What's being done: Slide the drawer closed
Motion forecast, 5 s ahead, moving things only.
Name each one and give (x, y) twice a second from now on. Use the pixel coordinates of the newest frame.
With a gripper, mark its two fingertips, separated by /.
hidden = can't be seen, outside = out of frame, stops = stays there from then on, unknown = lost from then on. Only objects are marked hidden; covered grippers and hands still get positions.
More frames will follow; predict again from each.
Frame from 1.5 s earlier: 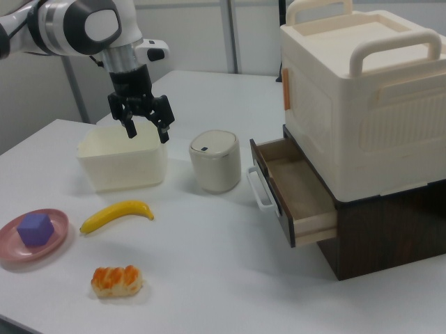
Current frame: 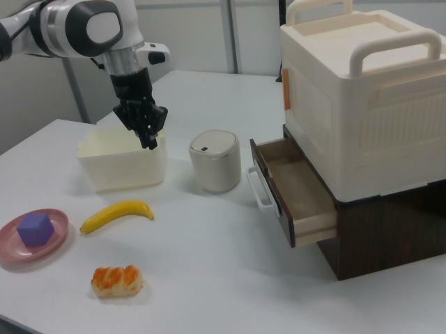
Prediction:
wooden drawer with white handle: (298, 188) (298, 188) (298, 188) (298, 188) (298, 188) (301, 187) (309, 185) (324, 181) (336, 177) stops
black robot gripper: (146, 146)/(153, 148) (150, 153)/(156, 154) (166, 163)/(171, 164) (201, 177)/(205, 180) (236, 192)/(238, 195) (247, 196)/(248, 199) (261, 199)/(262, 203) (280, 202)/(282, 205) (287, 199)/(289, 202) (260, 181)/(263, 183) (223, 161)/(227, 162)

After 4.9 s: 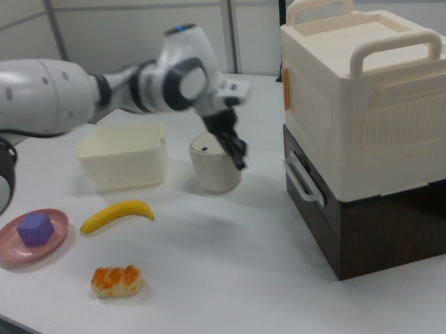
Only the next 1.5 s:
black robot gripper: (239, 167)/(242, 168) (178, 145)/(184, 146) (151, 135)/(168, 139) (125, 126)/(154, 133)

